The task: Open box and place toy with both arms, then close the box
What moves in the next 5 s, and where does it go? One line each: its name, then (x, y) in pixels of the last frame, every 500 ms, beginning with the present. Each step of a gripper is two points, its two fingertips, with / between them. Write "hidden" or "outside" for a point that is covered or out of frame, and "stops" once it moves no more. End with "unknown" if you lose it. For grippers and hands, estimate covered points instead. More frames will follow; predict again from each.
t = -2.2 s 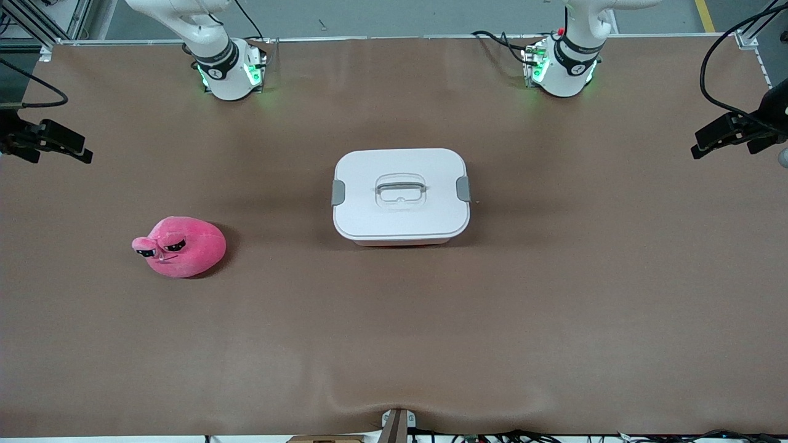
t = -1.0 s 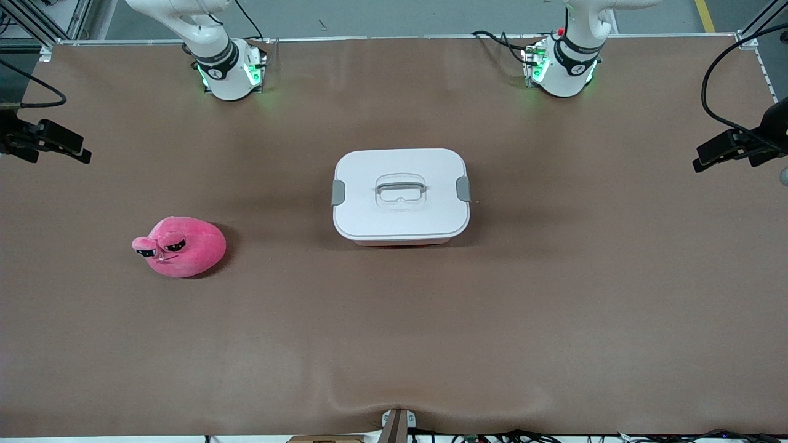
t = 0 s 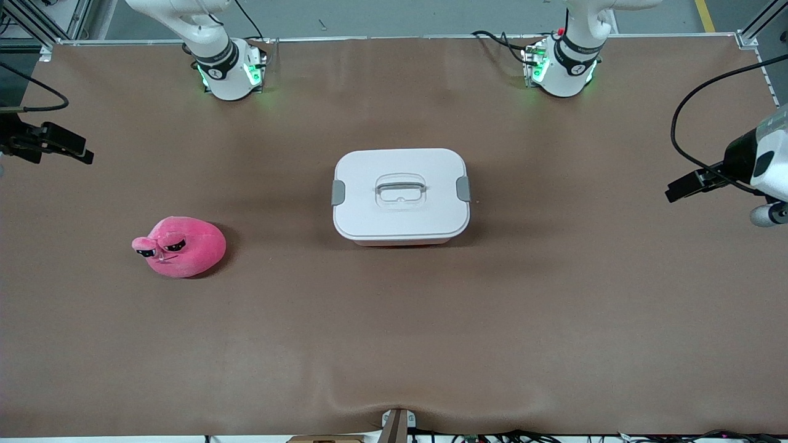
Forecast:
robot's left gripper: (670, 198)/(716, 183) (624, 202)/(665, 183) (588, 205)/(625, 180) (559, 204)/(591, 174) (535, 209)/(563, 177) (506, 214)/(528, 179) (468, 210)/(486, 173) (442, 209)/(451, 172) (420, 205)/(425, 168) (407, 201)/(407, 167) (405, 199)/(404, 168)
robot's right gripper: (42, 158)/(90, 159) (51, 166)/(98, 167) (66, 177)/(111, 178) (89, 194)/(131, 194) (91, 213)/(134, 208) (116, 229)/(158, 221) (128, 240)/(168, 227) (134, 243)/(171, 226) (142, 246)/(178, 227) (154, 243)/(190, 226) (158, 245)/(193, 228)

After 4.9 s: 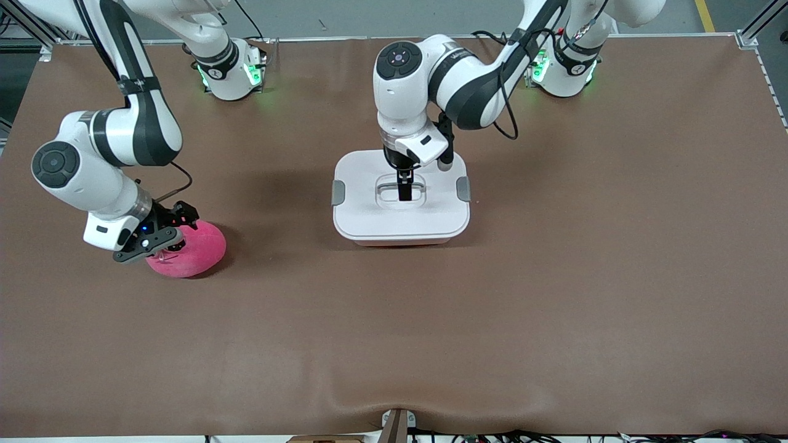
pink plush toy: (182, 246) (182, 246) (182, 246) (185, 246) (187, 252) (189, 260) (190, 267) (218, 258) (255, 241) (292, 224) (325, 192)
white box lid with grey handle: (401, 193) (401, 193) (401, 193) (401, 193) (401, 192) (400, 191) (399, 190) (416, 192) (440, 196) (465, 199) (508, 199)
robot's left gripper: (405, 200)/(405, 168) (400, 194)/(399, 165) (400, 194)/(400, 168) (400, 188)/(400, 179) (400, 186)/(400, 184) (399, 186)/(399, 184) (399, 184)/(399, 182) (400, 182)/(400, 180) (423, 188)/(423, 186) (465, 189)/(465, 187) (509, 191)/(508, 188)
robot's right gripper: (157, 244)/(192, 227) (159, 246)/(194, 229) (161, 247)/(195, 231) (168, 245)/(190, 235) (177, 242)/(183, 239) (174, 244)/(179, 241) (171, 256)/(176, 252) (206, 263)/(210, 258) (262, 234)/(264, 227) (291, 198)/(291, 191) (329, 166)/(327, 160)

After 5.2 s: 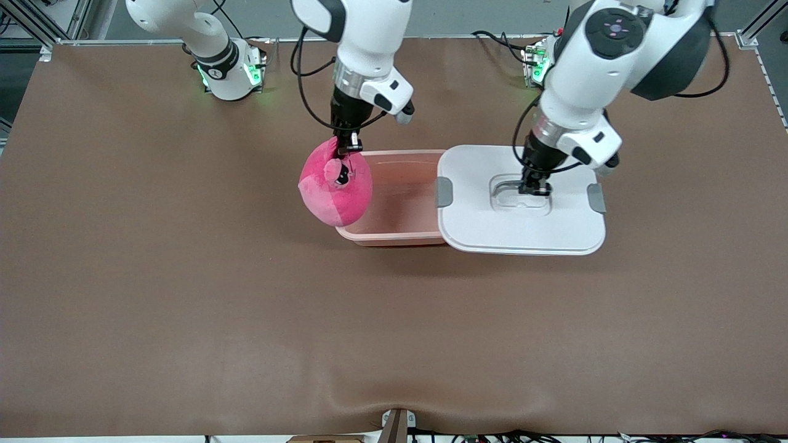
pink plush toy: (335, 182) (339, 181) (342, 179) (352, 182) (371, 190) (390, 199) (390, 199) (390, 199) (390, 199) (390, 199) hidden
white box lid with grey handle: (521, 199) (549, 203) (577, 207) (595, 209) (595, 208) (596, 208) (564, 204) (531, 202) (493, 201) (456, 201) (427, 202)
robot's left gripper: (523, 193)/(522, 190) (557, 196)/(557, 193) (590, 204)/(590, 201) (605, 204)/(605, 200) (605, 203)/(604, 200) (600, 202)/(600, 199) (572, 196)/(572, 193) (534, 196)/(534, 193) (499, 195)/(499, 192) (456, 194)/(456, 191) (428, 195)/(427, 193)
robot's right gripper: (337, 157)/(336, 152) (340, 153)/(338, 147) (343, 153)/(341, 148) (354, 150)/(347, 121) (285, 171)/(293, 133) (186, 227)/(212, 186) (113, 234)/(151, 202) (74, 205)/(119, 187) (90, 194)/(132, 188) (86, 175)/(131, 173) (55, 170)/(102, 170)

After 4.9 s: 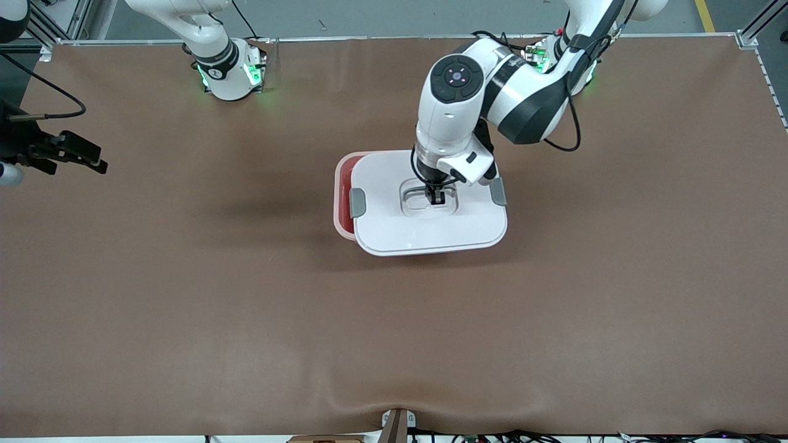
white box lid with grey handle: (428, 202) (420, 199) (411, 198) (404, 197) stops
robot's left gripper: (429, 195)/(428, 192) (419, 192)/(419, 189) (410, 191)/(410, 189) (402, 191)/(402, 188) stops
robot's right gripper: (57, 170)/(103, 169) (53, 177)/(102, 175) (51, 172)/(100, 170) (49, 175)/(98, 173) (36, 170)/(88, 170) stops

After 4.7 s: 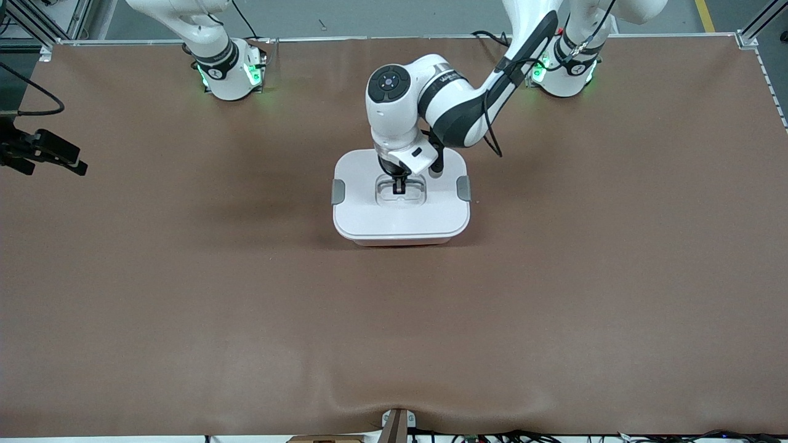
robot's left gripper: (400, 188)/(400, 185) (400, 188)/(400, 185) (400, 189)/(400, 184) (404, 201)/(403, 176) (430, 212)/(429, 177) (471, 218)/(475, 180) (513, 229)/(522, 189) (543, 233)/(558, 195) (584, 242)/(605, 206) (635, 220)/(674, 198) (649, 181)/(697, 169)

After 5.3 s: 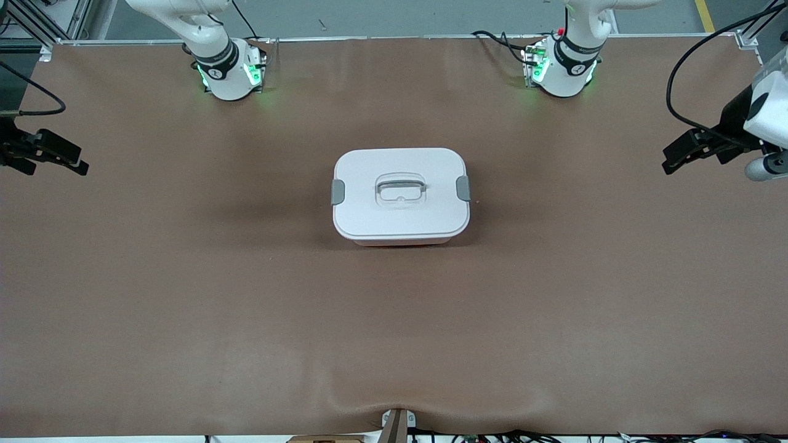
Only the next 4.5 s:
robot's left gripper: (668, 170)/(718, 160) (679, 153)/(732, 146) (683, 159)/(733, 154) (680, 162)/(729, 158) (678, 160)/(729, 160) (681, 161)/(733, 160) (684, 165)/(735, 163) stops

